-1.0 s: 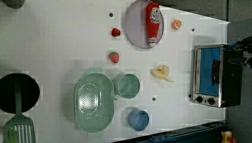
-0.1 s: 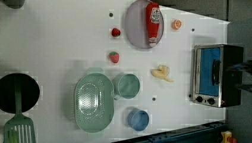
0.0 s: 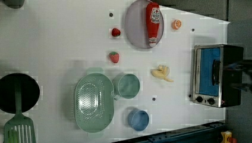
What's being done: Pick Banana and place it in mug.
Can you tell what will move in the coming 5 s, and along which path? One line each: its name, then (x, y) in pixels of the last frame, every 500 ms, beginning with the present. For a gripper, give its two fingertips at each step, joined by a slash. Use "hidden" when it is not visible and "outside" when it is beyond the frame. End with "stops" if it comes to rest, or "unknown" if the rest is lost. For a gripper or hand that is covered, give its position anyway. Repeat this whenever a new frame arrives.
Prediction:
peeled toy banana: (162, 73) (162, 73) (162, 73) (162, 73) (178, 73) (198, 73) (185, 78) (162, 86) (132, 88) (132, 86) (126, 88)
black two-finger gripper: (223, 68)/(231, 85) (176, 76)/(186, 87) (158, 75)/(169, 83) (157, 74)/(165, 79) (174, 74)/(180, 79) (193, 74)/(200, 80) (181, 79)/(188, 85) (158, 88)/(166, 94) (129, 89)/(136, 95) (129, 83)/(139, 93) (136, 76)/(148, 90)

